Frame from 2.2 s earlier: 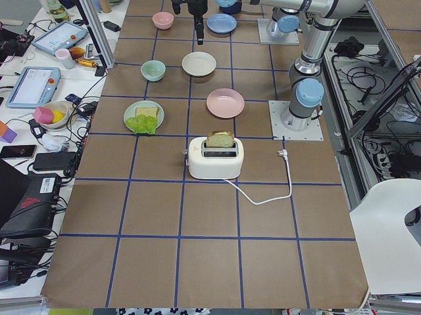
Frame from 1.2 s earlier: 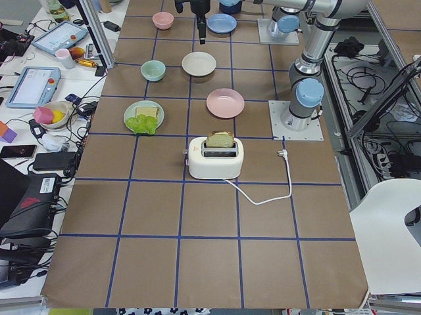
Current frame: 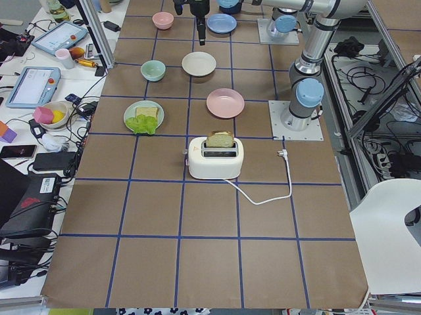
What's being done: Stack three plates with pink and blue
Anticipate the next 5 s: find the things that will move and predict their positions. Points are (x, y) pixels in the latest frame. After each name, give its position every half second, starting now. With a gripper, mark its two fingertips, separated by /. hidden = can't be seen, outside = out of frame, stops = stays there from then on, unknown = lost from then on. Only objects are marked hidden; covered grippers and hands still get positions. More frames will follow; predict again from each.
pink plate: (225, 103) (225, 103) (225, 103) (225, 103) (225, 103) (224, 104) (215, 88) (203, 68) (202, 62) stops
right gripper: (202, 45)/(202, 43) (209, 61)/(209, 58) (216, 76)/(216, 72) (223, 88)/(223, 85) (226, 94)/(226, 91) (223, 91)/(223, 88) (213, 74)/(213, 72) (200, 53)/(200, 51) (199, 48)/(199, 46) stops

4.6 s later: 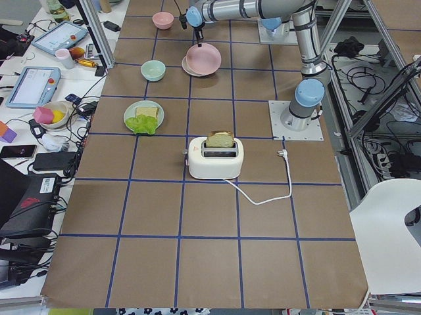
blue plate: hidden hidden (196, 18) (195, 25) (194, 35) (194, 44) (195, 54) (197, 59) (199, 62) stops
right gripper: (200, 47)/(199, 44) (197, 46)/(196, 43) (193, 45)/(193, 42) (194, 42)/(194, 39) (195, 38)/(195, 35) (198, 39)/(198, 36) (200, 43)/(200, 40) stops
left gripper: outside outside (195, 6)/(195, 4) (194, 13)/(194, 11) (194, 22)/(194, 20) (194, 31)/(194, 29) (195, 40)/(195, 38) (195, 40)/(195, 37) (194, 39)/(194, 36) outside outside

